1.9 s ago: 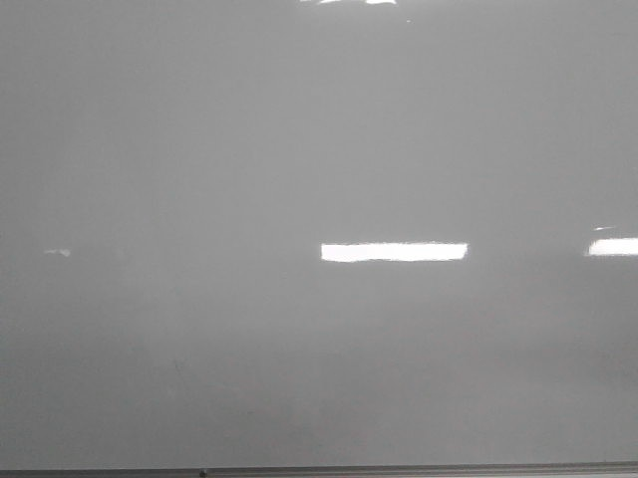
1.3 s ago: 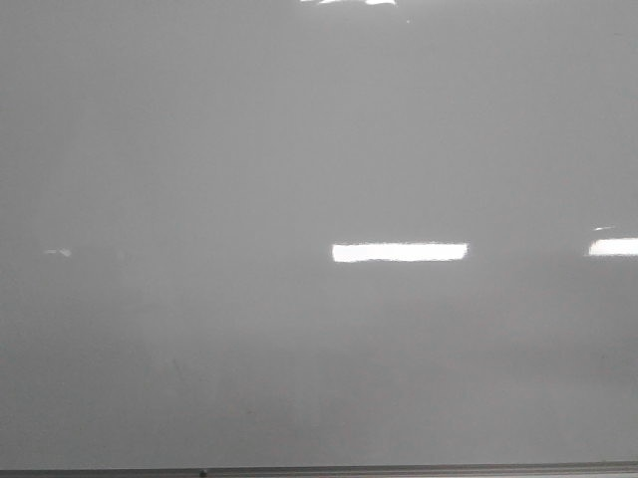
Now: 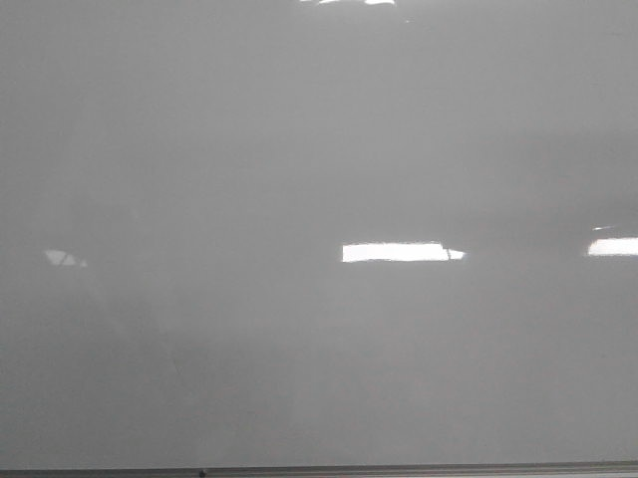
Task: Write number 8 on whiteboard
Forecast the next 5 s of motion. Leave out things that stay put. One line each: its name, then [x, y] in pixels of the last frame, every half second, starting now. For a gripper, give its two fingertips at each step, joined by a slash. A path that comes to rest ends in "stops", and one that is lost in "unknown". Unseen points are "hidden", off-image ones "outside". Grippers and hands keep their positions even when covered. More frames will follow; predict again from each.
whiteboard marker with red taped attachment: hidden hidden hidden hidden hidden hidden [14, 134] [51, 151] [102, 173] [108, 171] [147, 160]
robot's left gripper: outside outside outside outside outside outside outside [51, 246]/[45, 261] [70, 262]/[60, 280] stops
robot's right gripper: outside outside outside outside outside outside outside outside [211, 155]/[265, 120] [47, 192]/[117, 166] [64, 178]/[93, 168]

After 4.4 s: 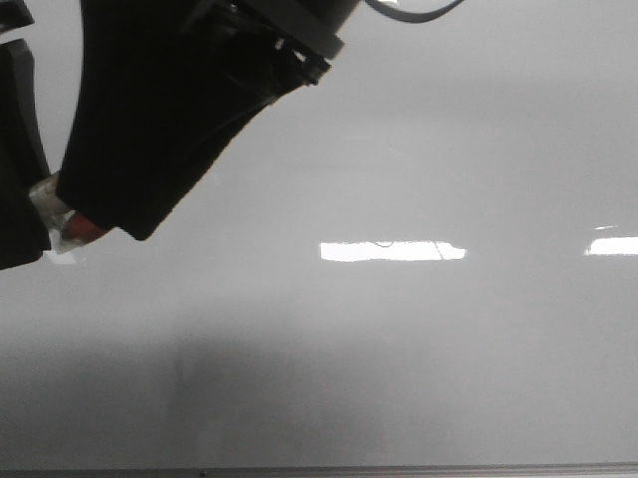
whiteboard marker with red taped attachment: [102, 173] [141, 162] [180, 151] [352, 160] [299, 120] [244, 159] [309, 245] [215, 287] [256, 172] [273, 95] [238, 76]
robot's left gripper: [70, 262]/[60, 280] [68, 266]/[57, 284] [102, 209]/[92, 280] [36, 219]/[42, 249] outside outside outside outside outside outside outside
robot's right gripper: [58, 199]/[133, 167] [62, 179]/[91, 169] [181, 128]/[201, 124] [375, 144]/[390, 140] [318, 71]/[338, 73] [252, 162]/[272, 162] [334, 247]/[352, 245] [224, 283]/[245, 279] [324, 159]/[343, 160] [240, 79]/[260, 81] [266, 57]/[273, 42]

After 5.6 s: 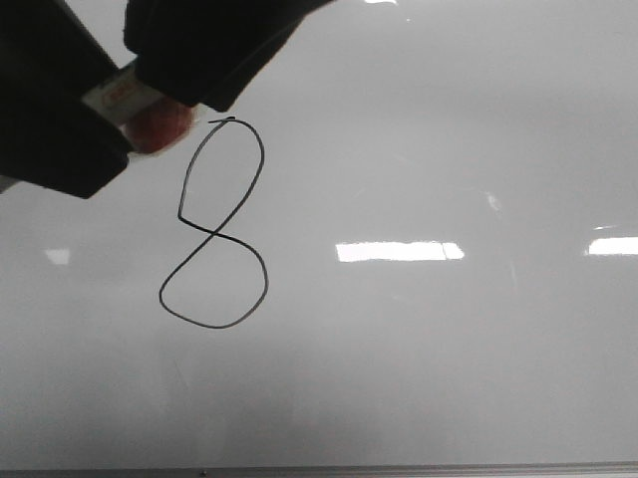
whiteboard marker with red taped attachment: [117, 99] [123, 105] [95, 115] hidden hidden hidden hidden hidden hidden hidden hidden
robot's left gripper: [148, 138]/[147, 199] [145, 157]/[144, 177] [122, 160]/[124, 176] outside outside outside outside outside outside outside outside
robot's right gripper: [133, 74]/[140, 50] [134, 76]/[140, 52] outside outside outside stops

